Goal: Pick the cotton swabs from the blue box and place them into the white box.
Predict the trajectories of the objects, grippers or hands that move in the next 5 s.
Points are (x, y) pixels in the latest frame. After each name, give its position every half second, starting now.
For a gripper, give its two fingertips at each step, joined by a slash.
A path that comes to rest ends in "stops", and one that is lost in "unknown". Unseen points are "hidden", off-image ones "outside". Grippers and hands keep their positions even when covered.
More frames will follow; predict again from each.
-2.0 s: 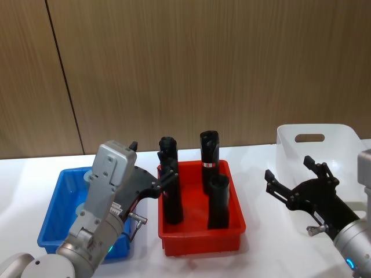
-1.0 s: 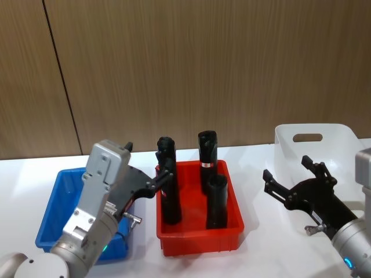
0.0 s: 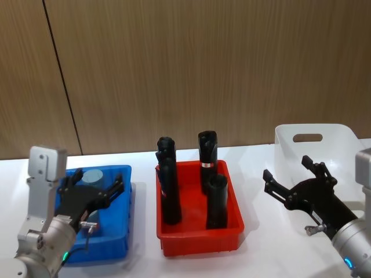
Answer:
cotton swab jar with blue lid: (89, 219) (89, 219) (89, 219) (89, 219) (89, 219) (89, 219) (90, 217) (89, 201) (97, 182) (123, 179) (149, 176)
robot's left gripper: (83, 174)/(120, 179) (64, 198)/(100, 198) (62, 209)/(98, 208) (64, 214)/(98, 211) (68, 216)/(101, 214) (73, 214)/(104, 213) (80, 209)/(102, 209) (78, 191)/(101, 194) (88, 170)/(111, 176) (110, 159)/(131, 168) (138, 157)/(157, 169)

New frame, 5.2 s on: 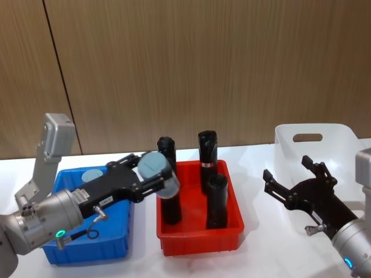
cotton swab jar with blue lid: (159, 175) (173, 178) (186, 180) (190, 181) stops
robot's left gripper: (151, 158)/(169, 173) (175, 161)/(190, 179) (183, 161)/(196, 180) stops
robot's right gripper: (266, 171)/(304, 158) (266, 171)/(304, 158) (266, 171)/(304, 158) (261, 173)/(297, 157) (246, 183)/(277, 159) (226, 197)/(251, 166) (208, 202)/(230, 167) (200, 205)/(219, 168) (195, 204)/(212, 166) (187, 208)/(203, 168) (182, 210)/(198, 169)

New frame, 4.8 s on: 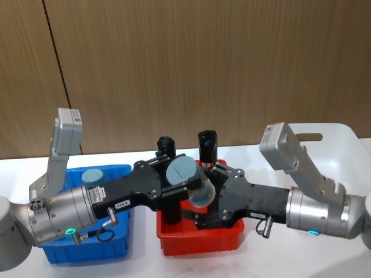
cotton swab jar with blue lid: (191, 181) (191, 181) (196, 181) (198, 179) (216, 166) (248, 148) (286, 136) (311, 137) (317, 150) (322, 163) (326, 166)
robot's right gripper: (184, 211)/(200, 170) (181, 204)/(198, 166) (183, 195)/(194, 170) (185, 194)/(196, 168) (202, 177)/(216, 155) (235, 154)/(252, 137) (271, 138)/(290, 126) (308, 135)/(329, 127) (329, 146)/(352, 140) (324, 149)/(356, 141) (320, 150)/(352, 141)

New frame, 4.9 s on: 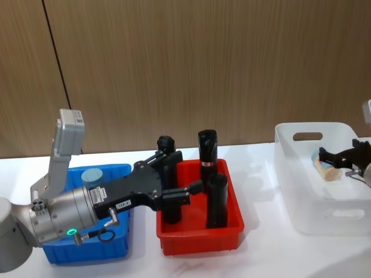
robot's left gripper: (182, 158)/(201, 186) (177, 158)/(202, 184) (169, 157)/(197, 180) (159, 155)/(191, 176) (146, 151)/(181, 171) (135, 148)/(172, 165) stops
robot's right gripper: (322, 149)/(353, 141) (309, 153)/(341, 144) (296, 158)/(329, 148) (284, 163)/(318, 152) (273, 168)/(308, 155) (267, 171)/(304, 158) (267, 171)/(304, 157) (261, 175)/(297, 160) (242, 189)/(274, 171) (227, 196)/(256, 176) (214, 199)/(241, 178)

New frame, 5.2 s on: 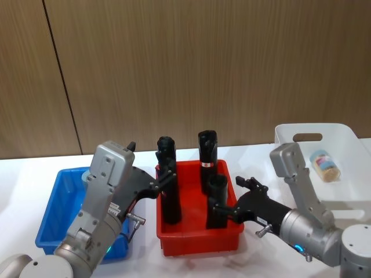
black trash bag roll: (217, 202) (217, 202) (217, 202) (218, 200) (237, 175) (256, 149) (279, 128) (314, 127) (328, 147) (329, 172) (329, 173)
robot's right gripper: (210, 199)/(237, 179) (201, 198)/(227, 178) (198, 194)/(220, 178) (203, 187)/(216, 177) (208, 165)/(219, 157) (233, 127)/(245, 120) (276, 103)/(290, 97) (310, 102)/(324, 98) (324, 114)/(338, 109) (319, 123)/(349, 114) (314, 126)/(349, 116)

